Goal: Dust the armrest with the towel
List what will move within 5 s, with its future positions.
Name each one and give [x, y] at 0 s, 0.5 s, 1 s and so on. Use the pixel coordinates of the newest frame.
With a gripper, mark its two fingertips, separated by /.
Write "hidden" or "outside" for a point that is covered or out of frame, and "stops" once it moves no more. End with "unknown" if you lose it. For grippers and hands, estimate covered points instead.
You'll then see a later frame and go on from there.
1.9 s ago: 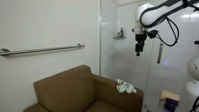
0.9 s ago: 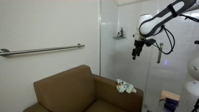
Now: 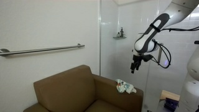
white patterned towel: [125, 87] [125, 87] [125, 87] [125, 87] [124, 87] [121, 86] [118, 84] [114, 77] [114, 79] [116, 82] [125, 87]
gripper: [137, 70]/[133, 73] [132, 81]/[126, 84] [129, 84]/[123, 87] [128, 86]/[122, 88] [125, 88]/[122, 90] [123, 88]/[122, 89] [120, 87]/[120, 87] [113, 78]/[113, 78] [114, 82]/[113, 82] [115, 85]/[115, 85] [124, 89]/[123, 89]

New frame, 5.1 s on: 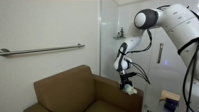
white patterned towel: [128, 88] [142, 95] [127, 83] [118, 81] [118, 85] [123, 88] [133, 92] [131, 88] [119, 76] [117, 82] [119, 83]
gripper: [128, 92]/[128, 92] [143, 98]/[142, 99] [126, 84]/[125, 84] [115, 81]/[115, 81] [115, 85]/[115, 85] [122, 91]/[122, 91] [137, 97]/[137, 97] [132, 91]/[132, 91] [118, 76]/[118, 76] [117, 83]/[117, 83] [119, 84]/[119, 85]

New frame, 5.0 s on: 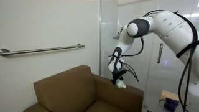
white patterned towel: [119, 83] [132, 89] [143, 93] [130, 82] [117, 75] [121, 81] [123, 86] [123, 82] [123, 78] [123, 77] [118, 84]
gripper: [119, 84]/[119, 85] [132, 91]/[131, 91] [147, 98]/[147, 98] [128, 80]/[128, 80] [115, 76]/[115, 76] [116, 84]/[115, 85] [125, 89]/[124, 89] [145, 97]/[144, 97] [143, 88]/[142, 88] [119, 75]/[119, 75] [107, 86]/[107, 86]

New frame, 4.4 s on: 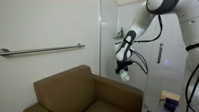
white patterned towel: [123, 75] [119, 83] [114, 90] [111, 97] [111, 97] [110, 97] [110, 97] [110, 97] [109, 97] [107, 98] [98, 100]
gripper: [123, 75]/[122, 75] [109, 83]/[108, 83] [107, 95]/[107, 95] [111, 98]/[111, 98] [111, 98]/[111, 98] [111, 98]/[111, 98] [111, 98]/[110, 98] [110, 98]/[110, 98] [110, 98]/[110, 99] [110, 99]/[109, 99] [97, 102]/[97, 103]

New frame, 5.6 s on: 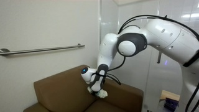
white patterned towel: [99, 93] hidden hidden hidden [110, 92] [116, 95] [125, 97] [134, 95] [126, 93] [113, 87] [113, 91]
gripper: [98, 91]/[98, 92] [100, 96]/[100, 97] [101, 95]/[101, 96] [103, 95]/[103, 95] [109, 89]/[109, 90] [113, 90]/[113, 90] [126, 96]/[126, 96] [132, 92]/[132, 92] [125, 89]/[125, 89] [113, 82]/[113, 82] [111, 86]/[111, 87]

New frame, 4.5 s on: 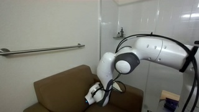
white patterned towel: [113, 87] [113, 91] [114, 95] [122, 102] [123, 97] [117, 92] [111, 90] [113, 97] [120, 103] [122, 101] [119, 97]
gripper: [113, 82]/[113, 82] [111, 86]/[111, 86] [114, 91]/[114, 91] [121, 99]/[121, 99] [123, 94]/[123, 94] [118, 90]/[118, 90] [111, 84]/[111, 84] [112, 92]/[112, 92] [118, 102]/[118, 103] [124, 97]/[124, 98] [119, 91]/[119, 91]

